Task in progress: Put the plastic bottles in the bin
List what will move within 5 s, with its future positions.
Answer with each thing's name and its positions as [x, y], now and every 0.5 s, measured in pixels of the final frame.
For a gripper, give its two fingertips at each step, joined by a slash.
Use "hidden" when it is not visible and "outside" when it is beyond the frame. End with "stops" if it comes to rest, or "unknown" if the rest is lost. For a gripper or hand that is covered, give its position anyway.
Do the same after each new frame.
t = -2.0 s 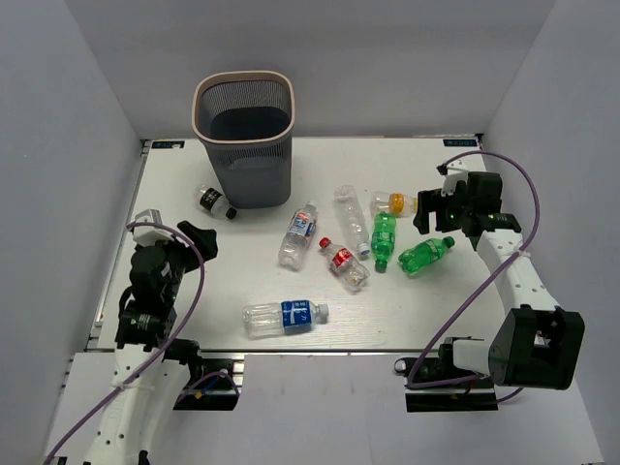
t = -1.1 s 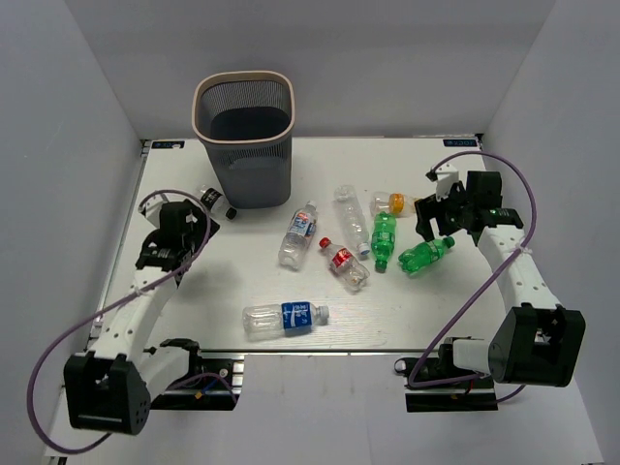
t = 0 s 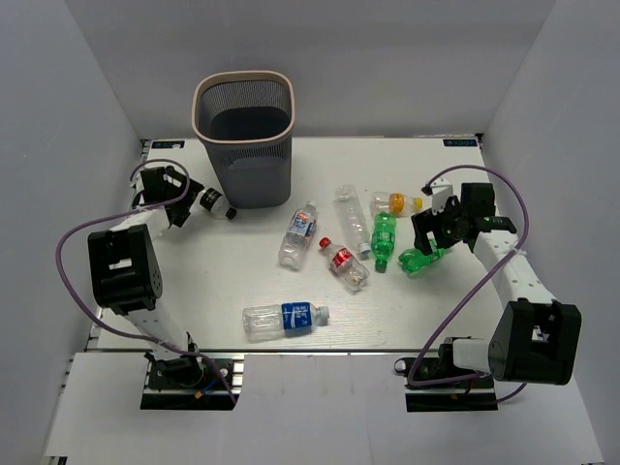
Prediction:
small clear bottle with black label: [215, 201] [216, 206] [218, 221] [226, 220] [227, 173] [222, 116] hidden hidden hidden hidden hidden
large clear bottle with blue label: [284, 320] [284, 317] [284, 319] [284, 319] [284, 318] [284, 319] [284, 318] [284, 319] [290, 312] [294, 215] [255, 94]
robot's left gripper: [188, 211]/[201, 187] [196, 203]/[208, 181] [202, 218]/[212, 205] [217, 204]/[230, 198] [211, 105]/[221, 106] [192, 44]/[209, 34] [191, 95]/[217, 86] [203, 213]/[231, 213] [201, 232]/[230, 231] [208, 226]/[236, 227] [224, 223]/[249, 224]
robot's right gripper: [416, 245]/[440, 232] [415, 246]/[440, 234] [414, 245]/[438, 233] [411, 245]/[432, 233] [402, 242]/[415, 229] [366, 268]/[367, 241] [327, 296]/[319, 266] [301, 329]/[291, 301] [297, 324]/[293, 301] [332, 253]/[342, 225] [255, 105]/[272, 81]

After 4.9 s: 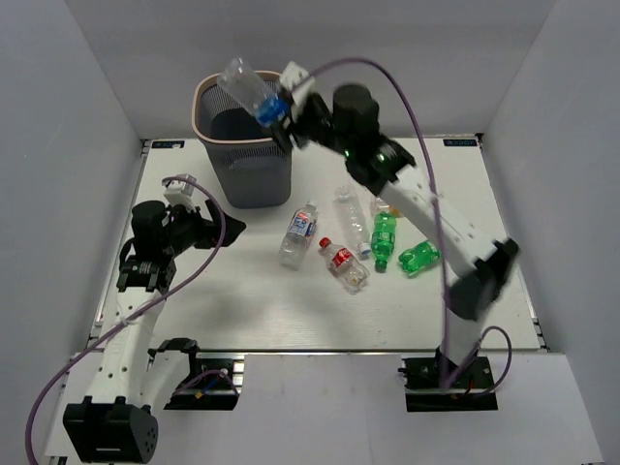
large clear bottle with blue label: [256, 97] [252, 85] [252, 80] [252, 93] [254, 136] [256, 160] stops
clear bottle with blue and orange label: [298, 235] [298, 235] [298, 235] [298, 235] [300, 232] [312, 194] [292, 79] hidden [252, 145] stops
clear unlabeled bottle with white cap: [353, 220] [353, 220] [353, 220] [353, 220] [353, 220] [353, 220] [353, 220] [353, 220] [354, 221] [351, 187] [335, 111]
robot's left gripper: [220, 224]/[244, 224] [249, 230]/[274, 234] [261, 229]/[286, 236] [275, 233]/[301, 242] [281, 233]/[309, 243] [294, 233]/[311, 240] [280, 92]/[306, 93] [226, 104]/[261, 98] [285, 160]/[314, 172] [294, 249]/[319, 257] [310, 259]/[333, 264]
robot's right gripper: [262, 127]/[279, 102] [255, 115]/[269, 96] [252, 92]/[266, 74] [250, 103]/[270, 84] [356, 98]/[376, 88] [372, 166]/[374, 165] [367, 187]/[385, 178] [357, 190]/[376, 180] [342, 213]/[362, 204] [343, 210]/[350, 207] [326, 70]/[338, 56]

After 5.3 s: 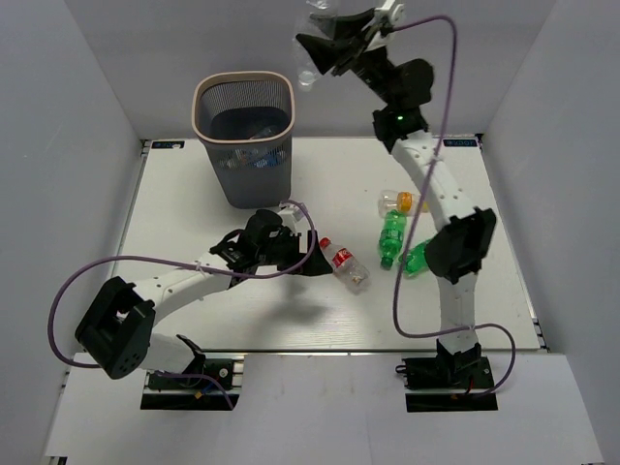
clear unlabeled bottle with white cap: [314, 41] [275, 96] [260, 135] stops
clear bottle with red label and cap: [345, 264] [346, 264] [347, 264] [348, 263] hidden hidden hidden hidden [233, 149] stops
green plastic bottle: [425, 255] [425, 255] [425, 255] [425, 255] [425, 255] [425, 255] [425, 255] [425, 255] [426, 255] [430, 242] [414, 159]
robot's left gripper: [309, 266]/[332, 270] [305, 270]/[328, 270] [317, 267]/[342, 258] [337, 260]/[365, 251] [340, 259]/[357, 257] [319, 105]/[341, 104] [220, 82]/[255, 69] [310, 120]/[339, 128] [318, 225]/[343, 235] [320, 250]/[345, 260] [313, 267]/[338, 278]
robot's right gripper: [297, 33]/[308, 17] [251, 72]/[270, 51] [308, 68]/[308, 68] [376, 169]/[400, 155] [407, 185]/[427, 181] [409, 199]/[428, 196] [409, 209]/[431, 199] [430, 260]/[427, 231] [424, 277]/[415, 248] [427, 276]/[419, 256] [386, 167]/[391, 140]

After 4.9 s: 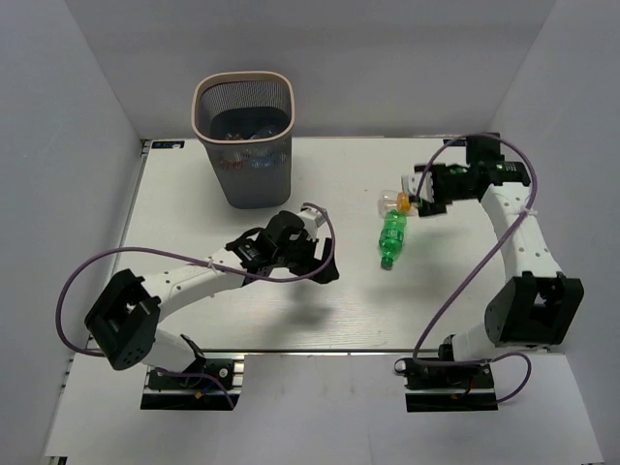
green plastic bottle: [438, 186] [343, 96] [273, 84] [256, 158] [252, 159] [252, 159] [252, 159] hidden hidden [252, 159] [252, 159]
green plastic bottle: [391, 238] [391, 238] [391, 238] [392, 238] [393, 238] [394, 239] hidden [280, 44] hidden [271, 155] [271, 155]
small clear bottle with orange label: [403, 202] [403, 202] hidden hidden [403, 202] [403, 202] [405, 191] [393, 199] [390, 203] [394, 200] [386, 189]
robot's left gripper: [313, 265]/[338, 275] [317, 270]/[341, 281] [313, 281]/[338, 291] [335, 257]/[361, 270] [372, 238]/[400, 251] [375, 234]/[400, 244] [356, 221]/[375, 230] [272, 63]/[298, 57] [235, 90]/[268, 82] [297, 176]/[324, 189] [296, 262]/[319, 273]
robot's right gripper: [412, 205]/[410, 179] [306, 79]/[319, 51] [249, 89]/[259, 63] [268, 74]/[280, 60] [448, 103]/[476, 104] [444, 187]/[468, 189] [436, 192]/[459, 193] [413, 186]/[434, 181] [397, 189]/[417, 181] [383, 201]/[403, 189] [378, 193]/[387, 186]

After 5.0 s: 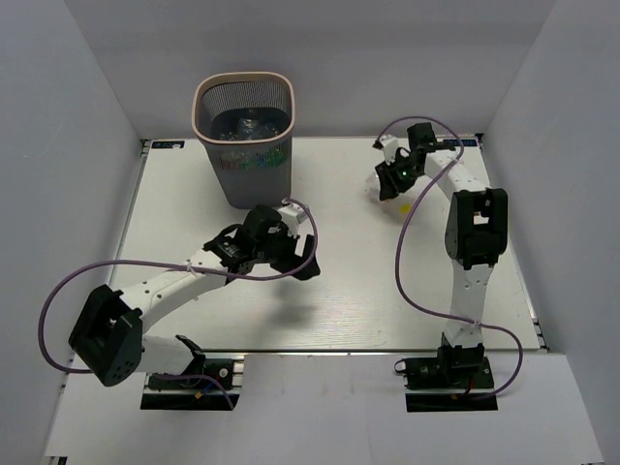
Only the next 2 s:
small clear bottle with orange label: [387, 192] [307, 56] [239, 124] [245, 151] [247, 153]
robot's left gripper: [295, 259]/[319, 271] [302, 279]/[325, 292] [302, 291]/[326, 303] [300, 286]/[325, 297] [296, 264]/[322, 276]
robot's right gripper: [381, 197]/[389, 191] [300, 69]/[311, 47] [234, 115]/[250, 90] [292, 77]/[305, 63] [368, 169]/[398, 155]

